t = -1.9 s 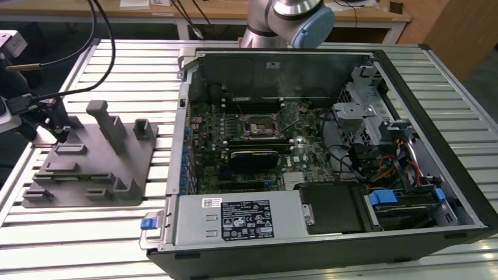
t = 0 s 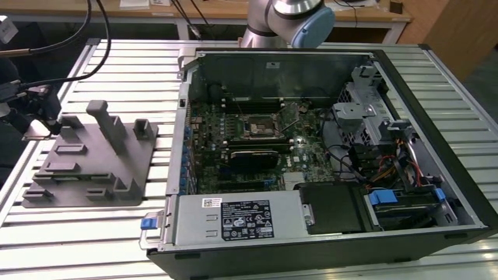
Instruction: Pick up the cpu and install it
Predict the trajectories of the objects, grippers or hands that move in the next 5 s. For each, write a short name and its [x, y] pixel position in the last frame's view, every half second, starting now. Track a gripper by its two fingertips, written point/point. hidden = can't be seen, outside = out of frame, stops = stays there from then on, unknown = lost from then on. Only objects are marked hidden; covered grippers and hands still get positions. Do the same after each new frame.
silver square CPU: [37, 130] [34, 128] [32, 125] [29, 122] [27, 120] [25, 118] [23, 115] [20, 113] [17, 109] [14, 105] [10, 100]
gripper: [56, 130]/[32, 130] [55, 127]/[30, 128] [53, 125]/[28, 125] [51, 122]/[25, 123] [49, 120]/[23, 121] [47, 118]/[21, 118] [45, 115]/[19, 116] [43, 113]/[16, 113] [40, 109]/[13, 109] [37, 105]/[9, 105] [34, 101]/[6, 101]

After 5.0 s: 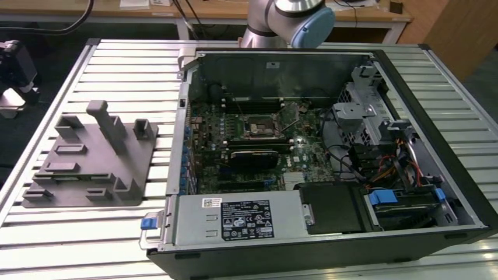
silver square CPU: [10, 100] [7, 96] [4, 92] [2, 88] [1, 85] [0, 81] [0, 79] [1, 77] [5, 76] [14, 76] [26, 76]
gripper: [34, 101]/[6, 101] [31, 97]/[3, 98] [28, 93]/outside [25, 90]/outside [22, 86]/outside [19, 82]/outside [16, 78]/outside [18, 78]/outside [27, 78]/outside [39, 78]/[9, 79] [50, 78]/[21, 79]

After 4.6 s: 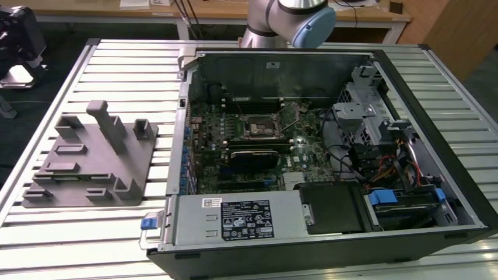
silver square CPU: [16, 76] [28, 76] [40, 76] [49, 76] [58, 76] [67, 76] [76, 75] [86, 75] [96, 75] [107, 75] [118, 75]
gripper: [41, 78]/[11, 79] [53, 78]/[23, 79] [63, 78]/[34, 79] [72, 78]/[42, 79] [80, 78]/[50, 79] [89, 78]/[59, 79] [98, 78]/[69, 79] [108, 77]/[79, 78] [118, 77]/[88, 78] [127, 77]/[98, 78] [137, 77]/[108, 78]

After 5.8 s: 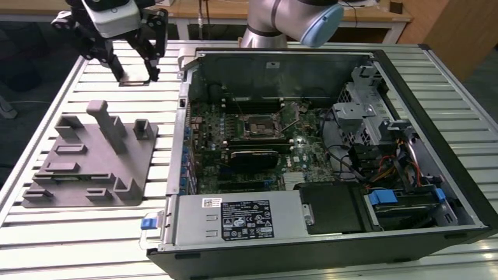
silver square CPU: [135, 75] [144, 75] [154, 74] [163, 74] [173, 74] [182, 74] [190, 74] [199, 73] [209, 73] [218, 73] [225, 74]
gripper: [152, 77]/[124, 78] [162, 77]/[133, 78] [171, 77]/[142, 78] [180, 77]/[152, 78] [189, 77]/[161, 77] [198, 77]/[170, 77] [207, 76]/[178, 77] [215, 76]/[187, 77] [223, 76]/[195, 77] [232, 76]/[204, 77] [240, 77]/[213, 78]

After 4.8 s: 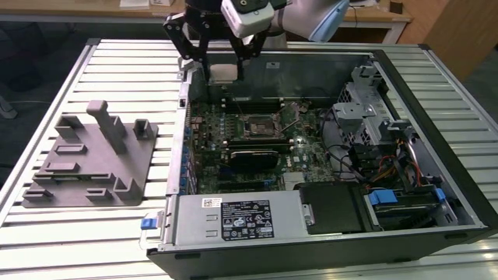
silver square CPU: [223, 73] [228, 76] [234, 80] [239, 83] [243, 86] [247, 90] [250, 94] [251, 95] [252, 97] [254, 99] [255, 100]
gripper: [237, 77]/[210, 77] [244, 78]/[217, 79] [250, 82]/[223, 83] [253, 86]/[227, 87] [256, 89]/[230, 90] [260, 93]/[234, 94] [262, 96]/[237, 97] [263, 99]/[239, 99] [264, 100]/[240, 100] stops

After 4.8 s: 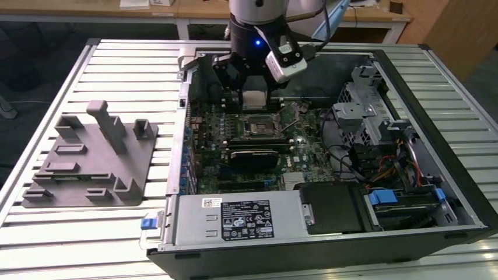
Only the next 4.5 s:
silver square CPU: [254, 100] [256, 101] [258, 103] [259, 104] [261, 105] [263, 106] stops
gripper: [265, 102]/[242, 102] [266, 104]/[244, 104] [268, 105]/[246, 106] [271, 107]/[249, 107] [273, 108]/[251, 108] stops

